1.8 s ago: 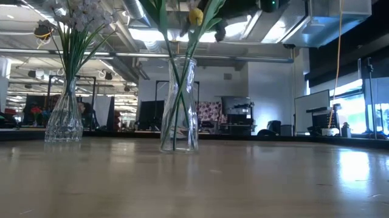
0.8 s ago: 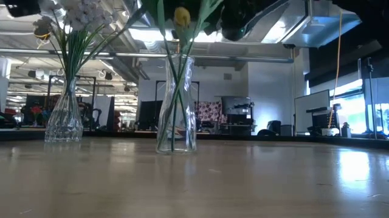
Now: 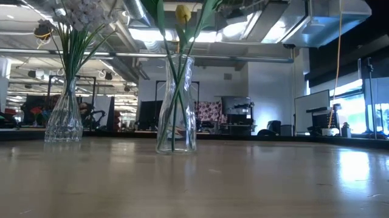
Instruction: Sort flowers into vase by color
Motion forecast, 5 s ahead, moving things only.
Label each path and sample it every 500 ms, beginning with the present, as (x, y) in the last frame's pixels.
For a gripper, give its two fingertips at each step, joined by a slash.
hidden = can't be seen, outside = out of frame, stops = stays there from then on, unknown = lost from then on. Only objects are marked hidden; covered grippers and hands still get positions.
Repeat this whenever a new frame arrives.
white flower stem with green leaves: (108, 13) (97, 9) (82, 9) (68, 9) (64, 11) (71, 11) (90, 11) (88, 16) (82, 26) (101, 33) (118, 33)
robot's left gripper: outside outside outside outside outside outside outside outside outside (111, 1)/(111, 1) (138, 18)/(138, 18)

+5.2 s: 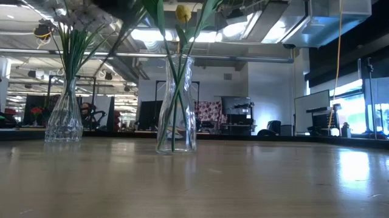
ribbed glass vase: (65, 111) (65, 111) (65, 111) (61, 111) (61, 111) (62, 110) (65, 108) (67, 107) (68, 107) (74, 108) (66, 107)
white flower stem with green leaves: (122, 33) (117, 31) (111, 30) (105, 31) (97, 34) (91, 36) (86, 38) (83, 41) (82, 44) (82, 46) (78, 44)
robot's left gripper: (136, 26)/(136, 26) (122, 7)/(123, 7) (120, 20)/(120, 20) (115, 22)/(115, 22) (112, 19)/(112, 19) (109, 13)/(109, 13) outside (97, 0)/outside (88, 23)/(89, 22) (85, 30)/(88, 28) (78, 20)/(81, 14)

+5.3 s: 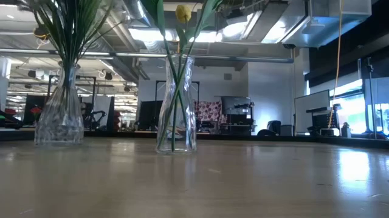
ribbed glass vase: (61, 107) (57, 106) (55, 106) (50, 105) (41, 105) stops
white flower stem with green leaves: (75, 42) (70, 42) (67, 42) (62, 43) (53, 44) stops
robot's left gripper: (76, 5)/outside outside outside outside outside outside outside outside outside (70, 13)/(70, 13) outside

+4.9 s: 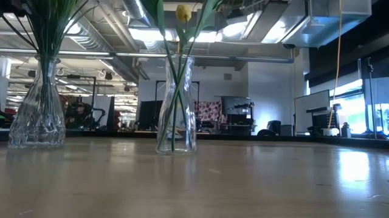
robot's left gripper: (75, 3)/(75, 3) outside (100, 3)/(100, 3) (97, 33)/(97, 33) (94, 48)/(94, 48) (107, 54)/(107, 54) stops
robot's right gripper: outside (260, 1)/(260, 2) (277, 25)/(277, 25) (300, 41)/(300, 41) (299, 59)/(298, 60) (303, 55)/(303, 56) (300, 58)/(300, 59) stops

